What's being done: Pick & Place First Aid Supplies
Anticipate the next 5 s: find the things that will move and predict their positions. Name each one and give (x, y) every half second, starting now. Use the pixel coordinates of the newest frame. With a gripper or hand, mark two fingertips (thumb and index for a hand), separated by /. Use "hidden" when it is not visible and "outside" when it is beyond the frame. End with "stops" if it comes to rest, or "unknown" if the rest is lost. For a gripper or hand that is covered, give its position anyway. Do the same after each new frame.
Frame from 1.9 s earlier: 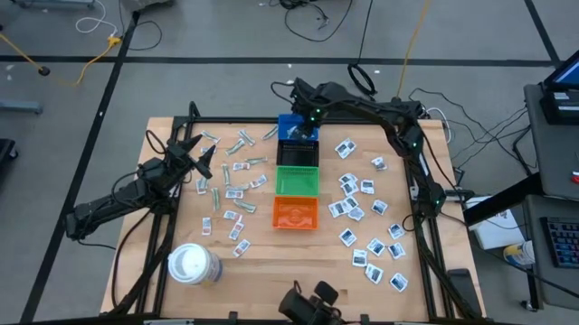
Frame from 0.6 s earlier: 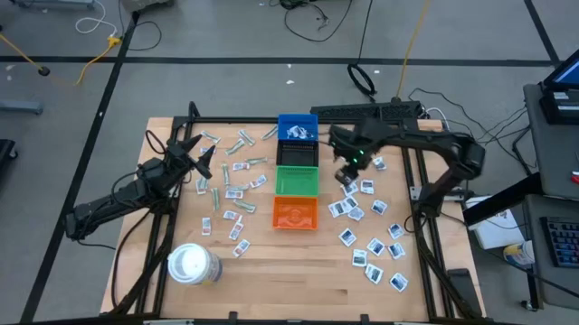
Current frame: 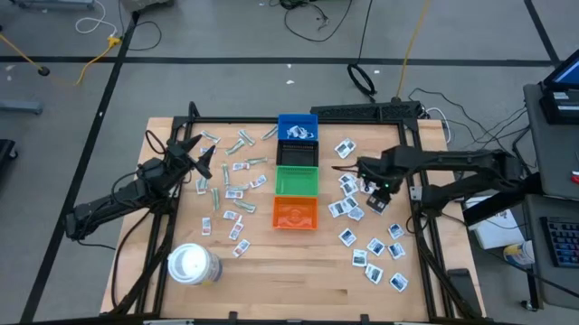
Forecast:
white and blue sachet: (379, 207) hidden hidden hidden hidden hidden hidden (299, 131) stops
robot's right gripper: (381, 196)/(386, 188) (384, 202)/(388, 195) (379, 205)/(383, 199) (382, 203)/(382, 203) (386, 193)/(386, 193) (359, 166)/(359, 166) (320, 134)/(320, 134) (300, 124)/(300, 124) (297, 117)/(298, 115) (314, 130)/(319, 123) (332, 144)/(338, 137)

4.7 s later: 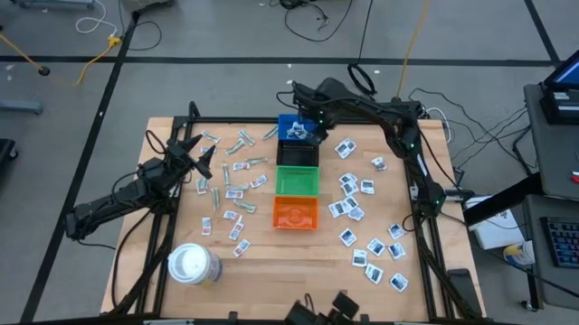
white and blue sachet: (356, 213) (356, 213) (356, 213) (356, 213) hidden hidden hidden hidden hidden hidden (302, 133)
robot's right gripper: (326, 135)/(331, 127) (336, 156)/(342, 149) (355, 190)/(362, 184) (357, 208)/(364, 201) (355, 217)/(360, 210) (356, 215)/(357, 214) (361, 221)/(361, 221) (367, 212)/(367, 212) (348, 180)/(348, 180) (309, 137)/(309, 137) (297, 128)/(297, 128)

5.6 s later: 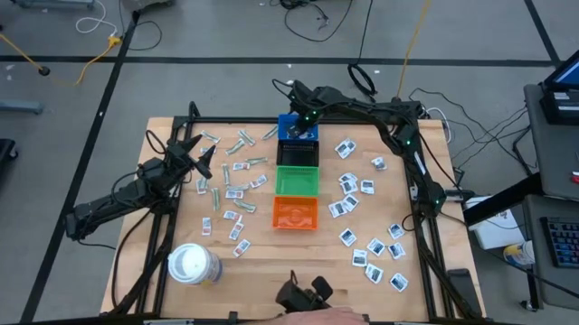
robot's right gripper: (298, 127)/(303, 123) (310, 123)/(317, 120) (322, 136)/(333, 134) (329, 168)/(340, 166) (358, 201)/(370, 199) (369, 221)/(381, 219) (368, 244)/(379, 241) (370, 250)/(379, 248) (375, 246)/(376, 246) (374, 235)/(374, 235) (365, 210)/(366, 210)

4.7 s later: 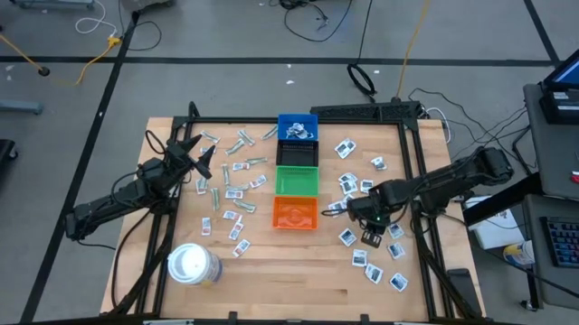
human hand: outside outside outside outside (328, 311)/(355, 310) (326, 315)/(353, 310) (341, 320)/(362, 313) outside outside outside outside
robot's right gripper: (372, 230)/(372, 230) (365, 193)/(365, 193) (376, 171)/(376, 171) (338, 139)/(338, 139) (310, 122)/(310, 122) (302, 123)/(305, 120) (312, 127)/(319, 125) (322, 138)/(329, 138) (326, 170)/(333, 170) (333, 207)/(341, 206) (341, 233)/(349, 232)

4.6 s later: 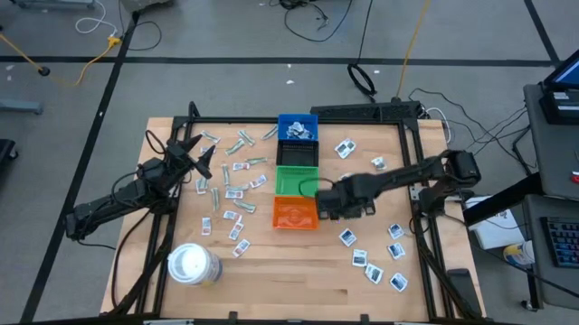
white and blue sachet: (347, 237) (347, 237) (347, 237) (351, 234) (353, 215) (351, 183) (349, 157) (321, 133) (308, 131) (302, 132) (301, 132)
human hand: outside outside outside outside outside outside outside (333, 314)/(358, 307) (319, 311)/(345, 302) (314, 310)/(340, 301) outside
robot's right gripper: (335, 214)/(343, 213) (341, 235)/(348, 233) (343, 236)/(348, 235) (349, 232)/(349, 232) (353, 218)/(353, 218) (352, 178)/(352, 178) (352, 154)/(352, 154) (320, 125)/(320, 125) (306, 122)/(306, 122) (299, 123)/(304, 121) (312, 131)/(318, 129)

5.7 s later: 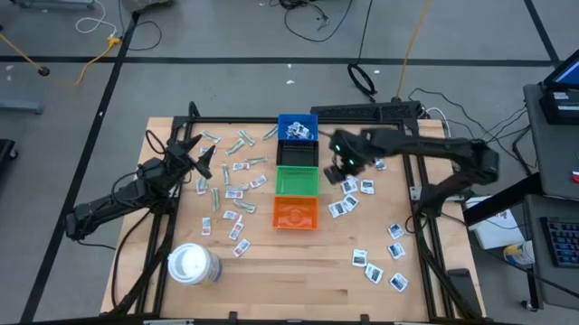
white and blue sachet: (395, 231) (395, 231) (395, 231) (395, 231) (395, 231) hidden hidden hidden hidden hidden (303, 131)
human hand: outside outside outside outside outside outside outside outside outside (330, 316)/(352, 314) (312, 310)/(338, 309)
robot's right gripper: (332, 175)/(342, 171) (363, 208)/(373, 204) (379, 224)/(388, 218) (388, 236)/(397, 230) (390, 236)/(393, 233) (382, 230)/(382, 230) (360, 222)/(360, 222) (341, 172)/(341, 172) (351, 150)/(351, 150) (317, 129)/(317, 129) (299, 127)/(299, 126)

